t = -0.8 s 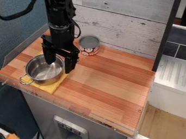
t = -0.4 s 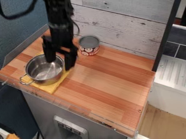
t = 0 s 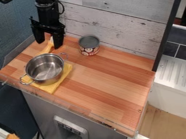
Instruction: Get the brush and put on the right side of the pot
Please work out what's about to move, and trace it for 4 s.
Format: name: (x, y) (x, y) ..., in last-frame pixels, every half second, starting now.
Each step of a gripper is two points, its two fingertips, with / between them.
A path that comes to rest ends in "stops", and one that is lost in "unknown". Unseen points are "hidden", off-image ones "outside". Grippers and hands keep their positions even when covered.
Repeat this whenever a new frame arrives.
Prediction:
yellow brush with white bristles: (47, 48) (47, 48) (47, 48) (47, 48) (56, 54) (66, 63) (77, 71) (77, 78) (76, 86)
black robot gripper: (40, 43)/(57, 48) (41, 45)/(55, 50) (41, 47)/(53, 51) (42, 49)/(51, 52) (51, 55)/(59, 59) (62, 62)/(71, 66) (73, 69)/(82, 74) (72, 76)/(82, 81) (72, 84)/(82, 89)

